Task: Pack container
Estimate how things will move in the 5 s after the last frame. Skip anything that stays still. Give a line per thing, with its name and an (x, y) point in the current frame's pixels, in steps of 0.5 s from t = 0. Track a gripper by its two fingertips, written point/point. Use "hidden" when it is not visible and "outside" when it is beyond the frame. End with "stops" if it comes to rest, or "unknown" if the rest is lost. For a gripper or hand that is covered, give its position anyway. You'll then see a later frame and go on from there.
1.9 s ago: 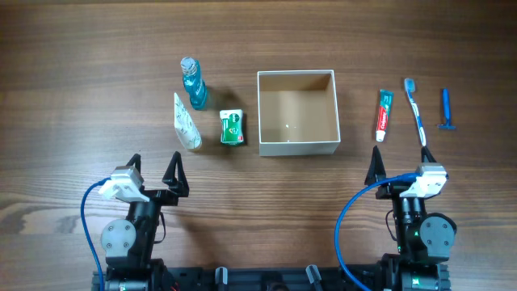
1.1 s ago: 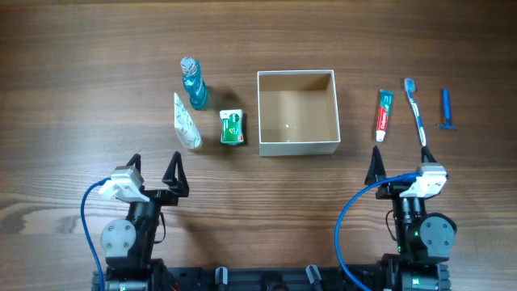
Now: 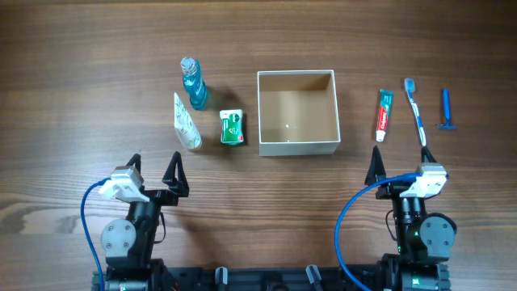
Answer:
robot's left gripper: (139, 155)/(176, 152) (139, 155)/(176, 152) (133, 151)/(171, 148) (127, 142)/(167, 145) (124, 139)/(166, 146) (89, 125)/(158, 150) outside/(152, 9) outside (147, 51)/(195, 36) (156, 89)/(200, 70) (161, 112)/(205, 100)

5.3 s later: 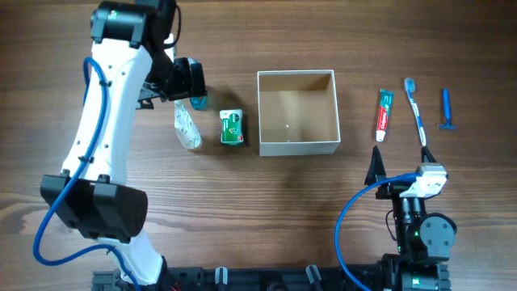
white lotion tube: (187, 125) (187, 125) (187, 125) (187, 125) (187, 125) (188, 121) (190, 116) (191, 100) (194, 70) (231, 51) (272, 59)
robot's left gripper: (155, 106)/(199, 97) (158, 111)/(201, 105) (159, 112)/(202, 108) (162, 121)/(203, 114) (163, 121)/(202, 114) (173, 122)/(193, 119) (182, 122)/(183, 122) (184, 95)/(186, 95) (166, 87)/(167, 87) (238, 34)/(239, 34) (269, 55)/(270, 55)

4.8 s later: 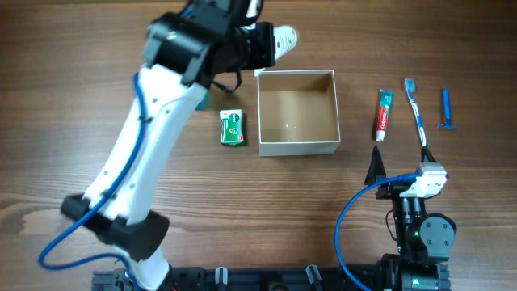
white lotion tube: (272, 46) (271, 74) (273, 84) (270, 83) (271, 78) (271, 82) (273, 81) stops
robot's left gripper: (265, 48)/(266, 48) (265, 74)/(267, 74) (269, 88)/(270, 88) (262, 85)/(264, 84) (266, 78)/(270, 78) (267, 77)/(270, 76) (265, 73)/(278, 71) (268, 51)/(286, 47) (182, 25)/(203, 16) (161, 47)/(184, 39) (166, 59)/(199, 53)

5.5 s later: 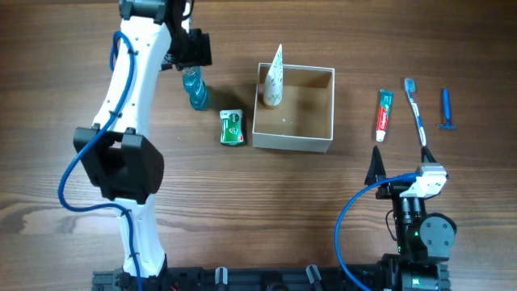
blue mouthwash bottle: (194, 84) (194, 84) (194, 84) (194, 84) (194, 84) (194, 84) (191, 62) hidden (292, 14) (285, 66) (282, 99)
robot's left gripper: (174, 66)/(206, 63) (178, 78)/(207, 76) (179, 79)/(206, 77) (182, 79)/(204, 77) (186, 78)/(200, 77) (188, 78)/(198, 77) (187, 62)/(197, 61) outside outside (268, 73)/(281, 74) (269, 95)/(281, 96)

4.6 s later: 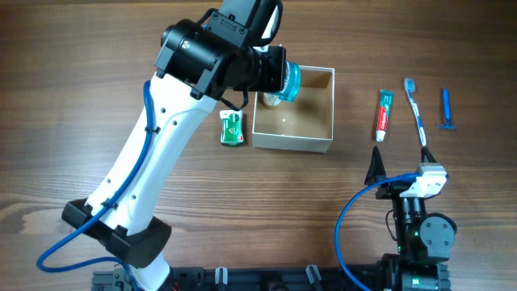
blue mouthwash bottle: (283, 79) (282, 104) (277, 115) (273, 116) (272, 114) stops
robot's left gripper: (268, 75)/(280, 76) (273, 100)/(284, 101) (270, 108)/(282, 109) (268, 110)/(279, 111) (268, 103)/(279, 104) (267, 103)/(278, 104) (262, 101)/(281, 103) (262, 101)/(281, 102) (267, 97)/(282, 98) (268, 84)/(283, 84) (236, 73)/(262, 72)

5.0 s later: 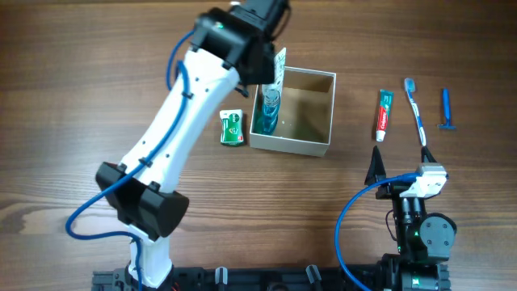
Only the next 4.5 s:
robot's left gripper: (236, 73)/(262, 72) (183, 84)/(214, 72) (189, 108)/(220, 96) (193, 122)/(222, 108) (194, 127)/(225, 119) (202, 119)/(231, 114) (207, 117)/(235, 113) (213, 122)/(240, 118) (218, 130)/(244, 127) (219, 131)/(243, 129)

